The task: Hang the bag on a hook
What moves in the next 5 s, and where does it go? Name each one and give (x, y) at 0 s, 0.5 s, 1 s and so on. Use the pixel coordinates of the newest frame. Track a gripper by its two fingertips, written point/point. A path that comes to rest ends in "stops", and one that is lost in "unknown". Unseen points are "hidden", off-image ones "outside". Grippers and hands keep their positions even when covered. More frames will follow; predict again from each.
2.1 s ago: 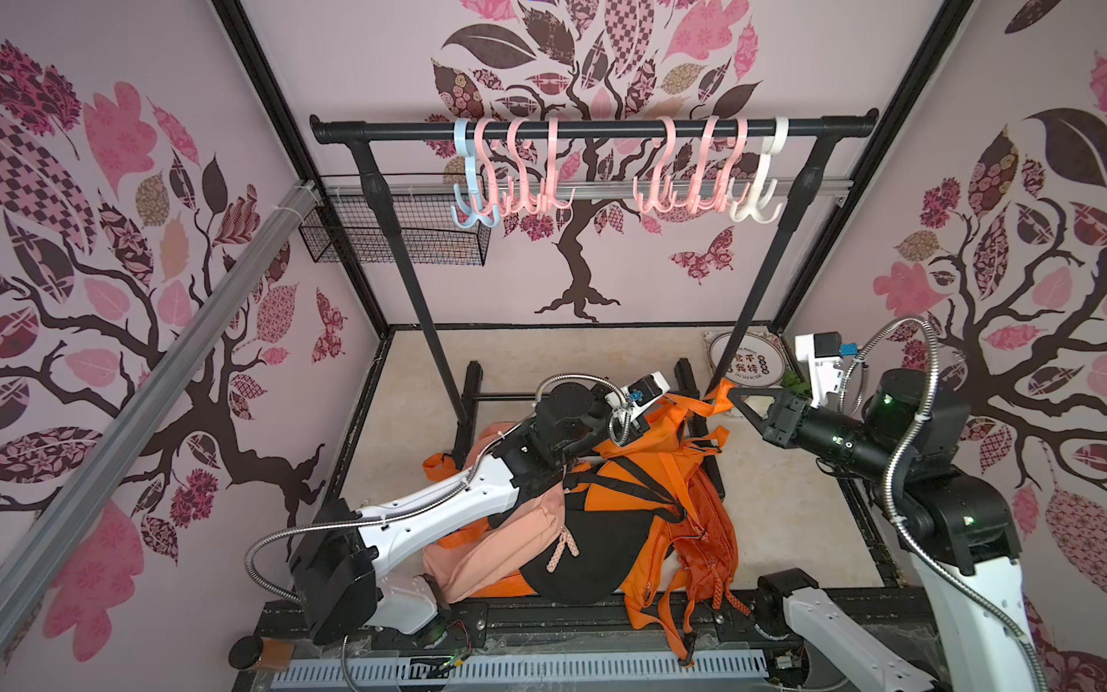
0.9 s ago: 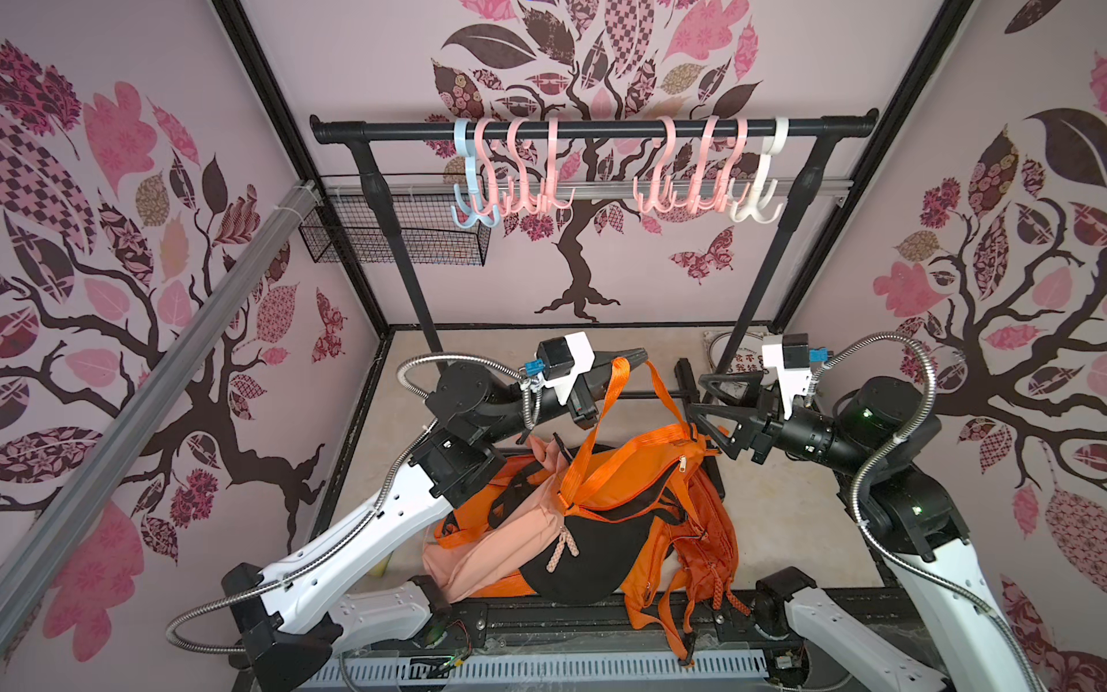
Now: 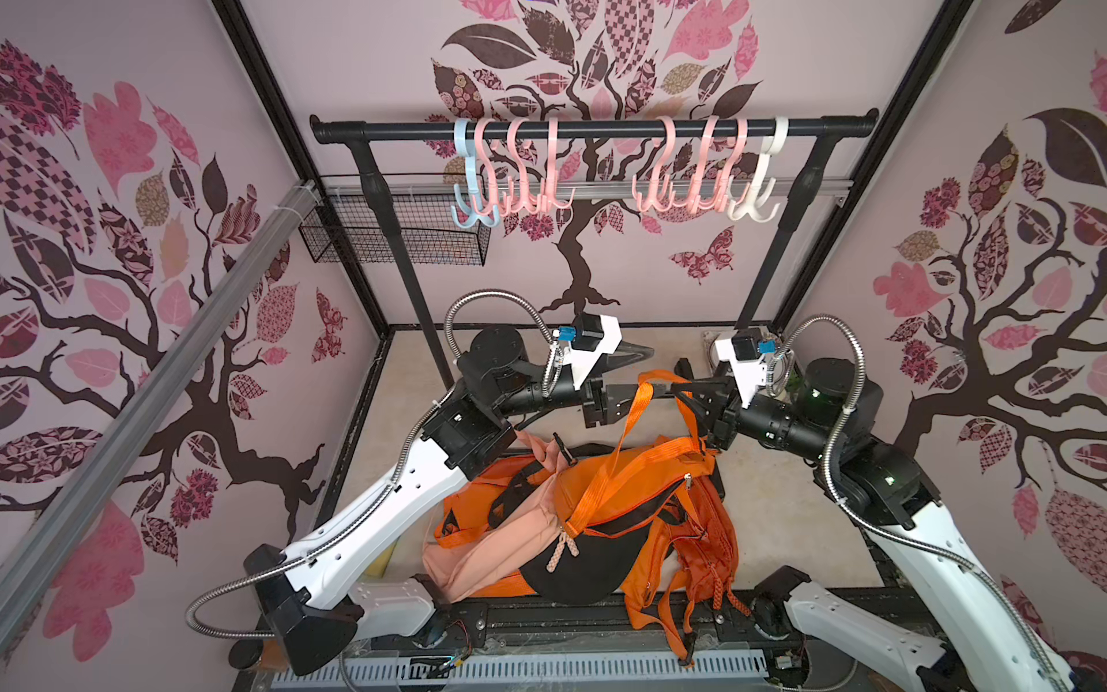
small orange sling bag: (633, 471) (642, 456) (645, 452) (655, 422) (713, 382) (722, 373) (717, 372) (708, 375) (700, 379) (705, 372) (700, 367)
robot's left gripper: (657, 350)/(667, 384) (597, 377)/(619, 443) (625, 405)/(641, 449) (643, 370)/(643, 370) (708, 259)/(708, 259) (723, 276)/(723, 276) (715, 280)/(715, 281) (712, 290)/(712, 290) (688, 295)/(711, 311) (597, 321)/(642, 354) (488, 402)/(538, 421)
robot's right gripper: (671, 387)/(671, 387) (712, 333)/(712, 333) (719, 330)/(719, 330) (734, 312)/(734, 312) (798, 204)/(798, 204) (790, 182)/(790, 182) (786, 192)/(786, 192) (745, 230)/(745, 230) (760, 249)/(760, 249) (762, 252)/(806, 270) (691, 397)/(725, 399)

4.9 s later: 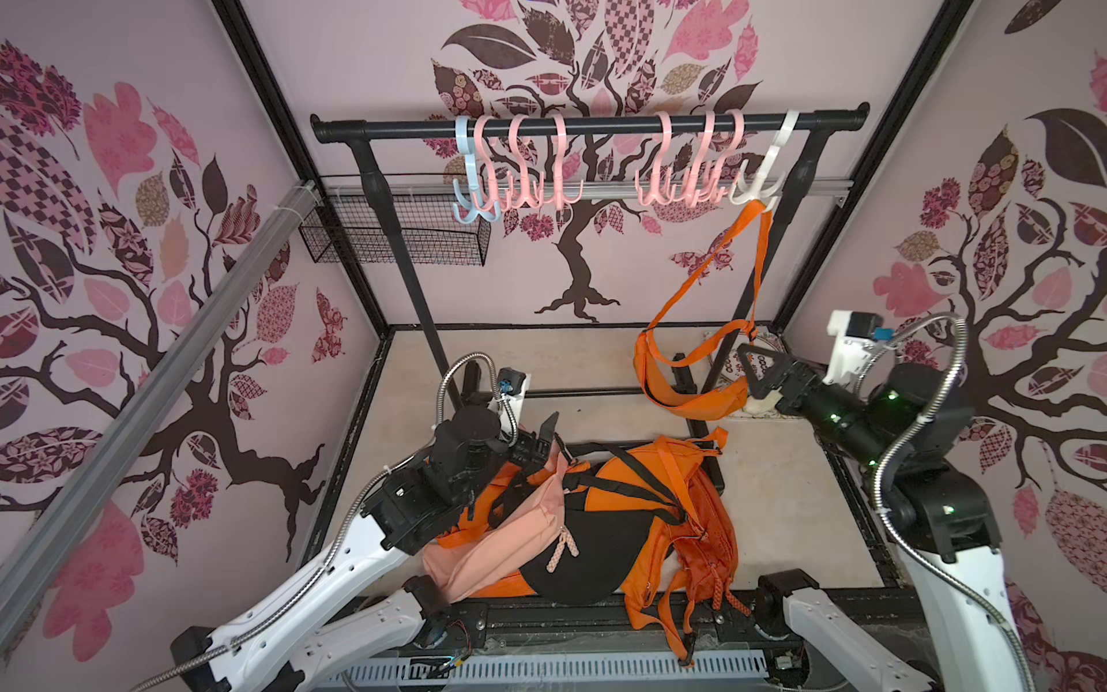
large orange crescent bag: (643, 483) (643, 483) (643, 483) (643, 483) (643, 481) (641, 473) (640, 464) (642, 460) (644, 455) (655, 441) (666, 427)
robot's left gripper: (508, 390)/(557, 412) (468, 417)/(519, 432) (466, 415)/(516, 427) (466, 415)/(516, 428) (466, 415)/(517, 428) (480, 420)/(528, 440) (599, 446)/(626, 495) (662, 405)/(696, 445) (629, 363)/(672, 412) (650, 373)/(663, 391) (649, 357)/(649, 357)
robot's right gripper: (740, 344)/(775, 350) (670, 465)/(695, 470) (666, 457)/(687, 459) (665, 471)/(672, 471) (668, 452)/(668, 452) (662, 422)/(662, 422) (690, 390)/(690, 390) (695, 374)/(695, 374) (698, 390)/(698, 390) (705, 407)/(705, 407) (721, 366)/(721, 366)

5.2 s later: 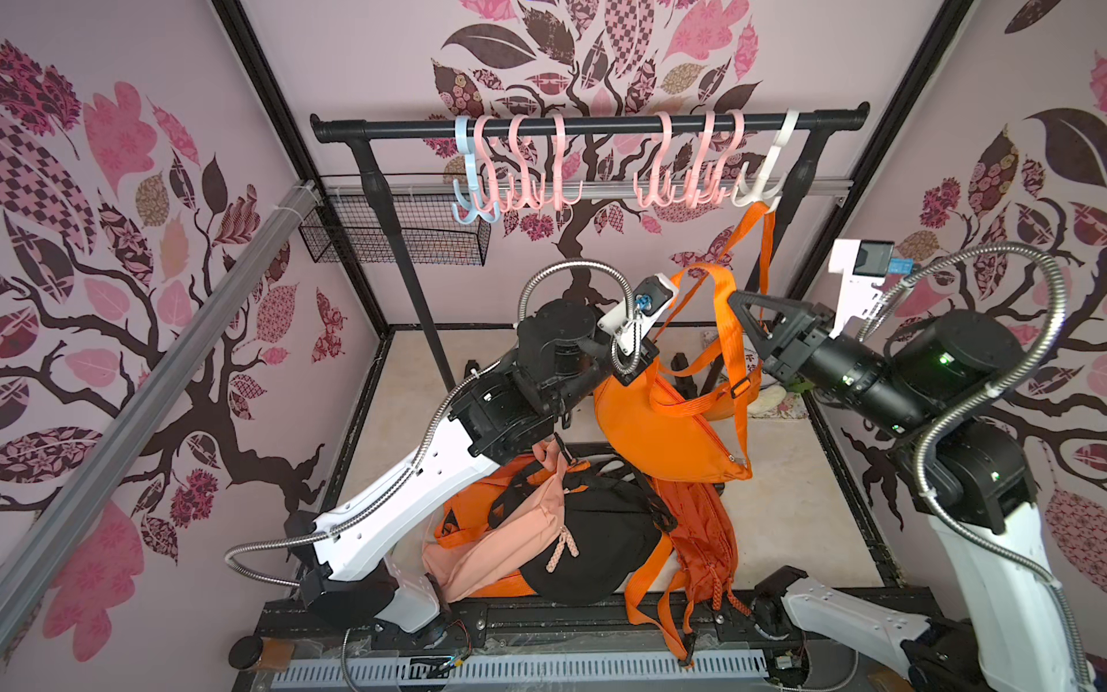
large orange crescent bag: (671, 420) (686, 394) (701, 368) (702, 358) stops
robot's left gripper: (655, 308)/(655, 309) (670, 280)/(670, 280) (673, 265)/(673, 266) (666, 253)/(666, 253) (667, 243)/(668, 243) (677, 259)/(677, 259) (672, 258)/(672, 258) (656, 236)/(656, 236) (646, 229)/(646, 229) (667, 238)/(667, 238) (654, 239)/(654, 239)
robot's right gripper: (729, 299)/(729, 299) (757, 189)/(757, 189) (746, 162)/(746, 162) (731, 153)/(731, 153) (740, 147)/(740, 147) (733, 160)/(733, 160) (744, 171)/(744, 171) (757, 157)/(757, 157) (749, 154)/(749, 154) (769, 149)/(769, 149) (754, 162)/(754, 162)

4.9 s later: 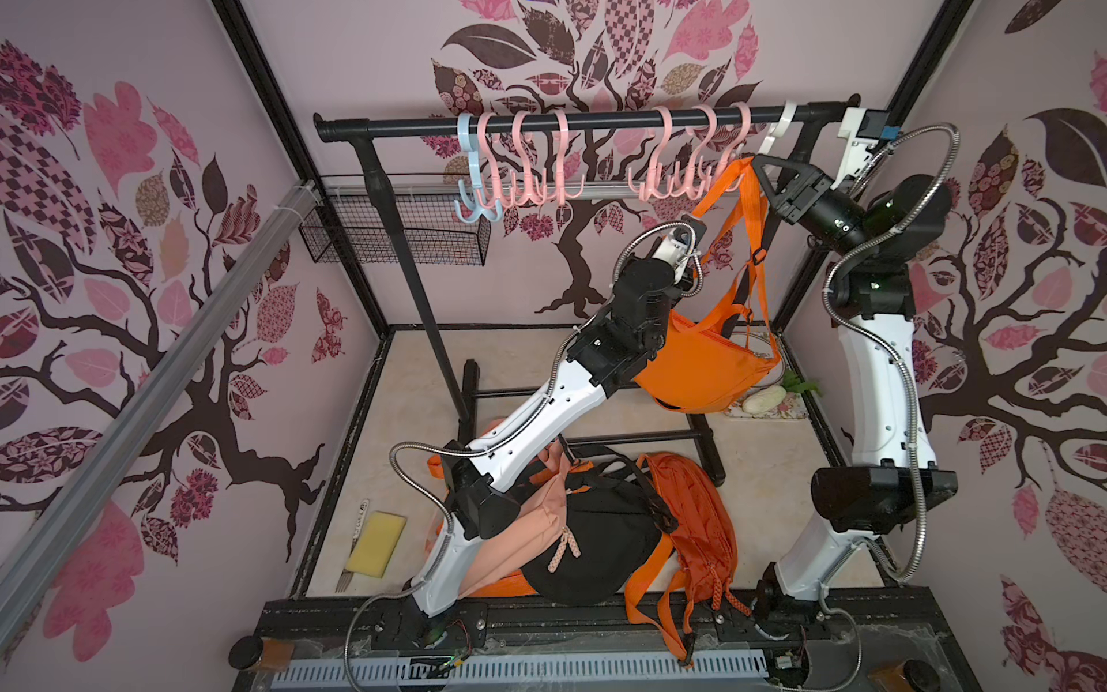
small orange sling bag: (706, 356) (695, 353) (702, 358) (701, 360) (699, 362) (725, 378) (733, 383) (730, 381) stops
large orange crescent bag: (702, 351) (683, 358) (690, 372) (685, 365) (680, 358) (695, 385) (698, 392) (695, 384) (691, 377) stops
black clothes rack with hooks: (588, 279) (588, 279) (588, 279) (597, 283) (605, 287) (616, 292) stops
robot's left gripper: (655, 237)/(655, 237) (653, 246)/(654, 246) (639, 245)/(671, 262) (612, 287)/(660, 318) (564, 327)/(612, 351) (508, 377)/(558, 397) (512, 389)/(559, 409) (514, 391)/(561, 411) (510, 392)/(557, 411) (479, 411)/(529, 429) (482, 413)/(531, 431)
robot's right gripper: (755, 157)/(755, 157) (757, 182)/(757, 182) (750, 186)/(758, 188) (777, 183)/(794, 192) (745, 198)/(751, 208) (780, 222)/(795, 222) (763, 178)/(766, 205) (813, 136)/(800, 170) (762, 322)/(772, 322) (688, 469)/(708, 478) (652, 518)/(673, 519)

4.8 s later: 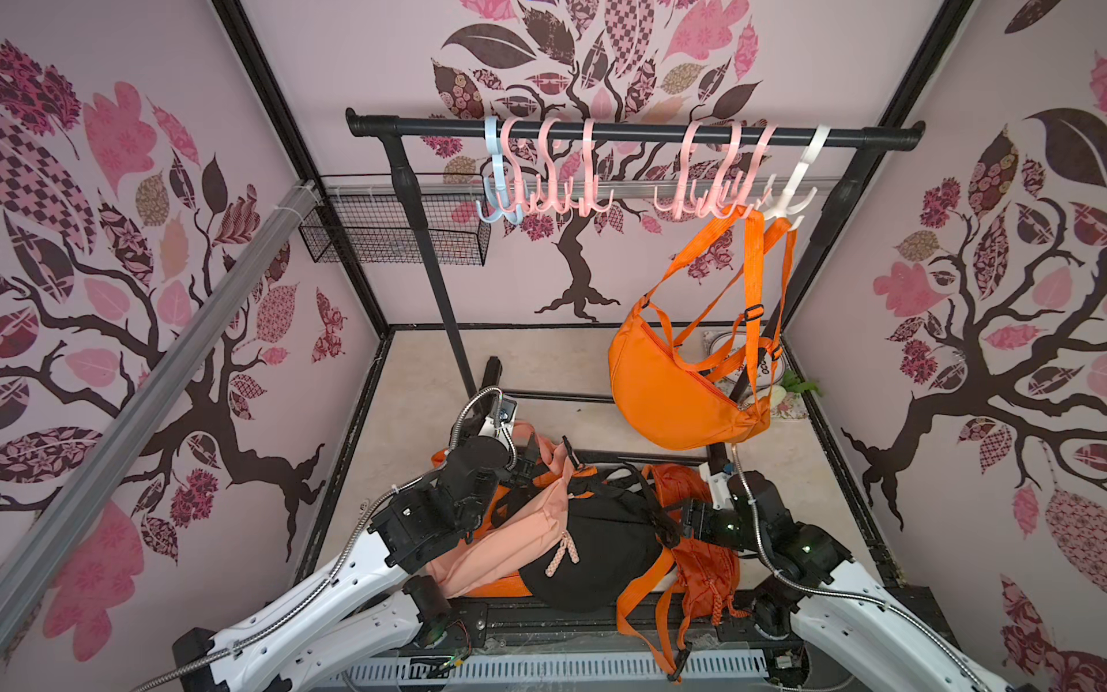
black crescent bag: (592, 547) (592, 547) (592, 547) (604, 541) (616, 542) (628, 544) (640, 547) (679, 462) (686, 410) (733, 386) (692, 356)
robot's left gripper: (481, 415)/(530, 433) (481, 413)/(530, 431) (482, 414)/(530, 432) (502, 421)/(546, 450) (569, 437)/(599, 480) (603, 448)/(620, 478) (608, 455)/(608, 456) (625, 341)/(625, 341) (681, 279)/(681, 279) (680, 274)/(681, 274) (682, 257)/(683, 257)
robot's right gripper: (663, 512)/(686, 517) (657, 508)/(666, 509) (656, 487)/(656, 487) (652, 456)/(652, 456) (655, 457)/(655, 457) (665, 473)/(665, 473) (685, 466)/(685, 466) (736, 376)/(736, 376) (732, 242)/(732, 242) (749, 196)/(749, 196) (758, 172)/(758, 172)

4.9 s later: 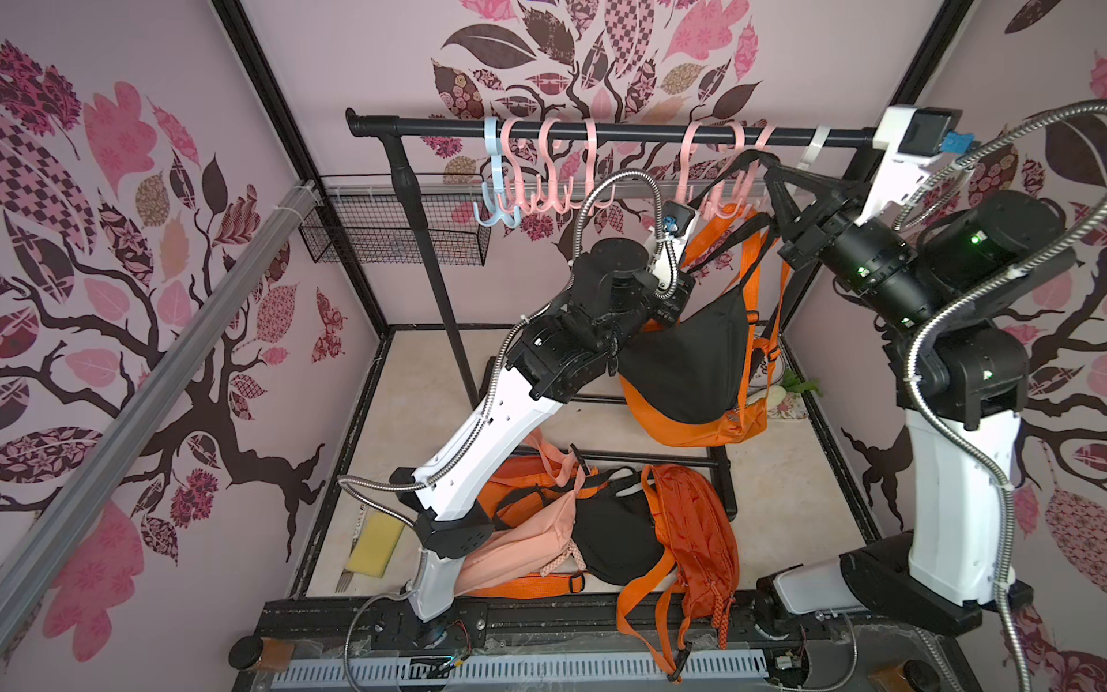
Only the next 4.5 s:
large orange crescent bag: (687, 374) (687, 374) (690, 372) (688, 372) (687, 372) (687, 368) (686, 359) (680, 349) stops
black crescent bag: (688, 353) (704, 370) (690, 362) (692, 374) (690, 384) (690, 391) (685, 398) (674, 388) stops
robot's left gripper: (678, 254)/(678, 254) (689, 266)/(689, 266) (689, 273)/(689, 273) (688, 282)/(688, 282) (682, 278)/(682, 278) (686, 299)/(686, 299) (682, 294)/(683, 294) (630, 301)/(669, 331) (526, 380)/(568, 408) (496, 403)/(540, 425)
robot's right gripper: (764, 173)/(764, 173) (722, 204)/(722, 203) (735, 210)/(735, 210) (733, 228)/(733, 228) (749, 229)/(749, 229) (743, 258)/(744, 258) (755, 258)/(756, 258) (743, 268)/(776, 272) (735, 366)/(765, 364) (643, 524)/(674, 520)

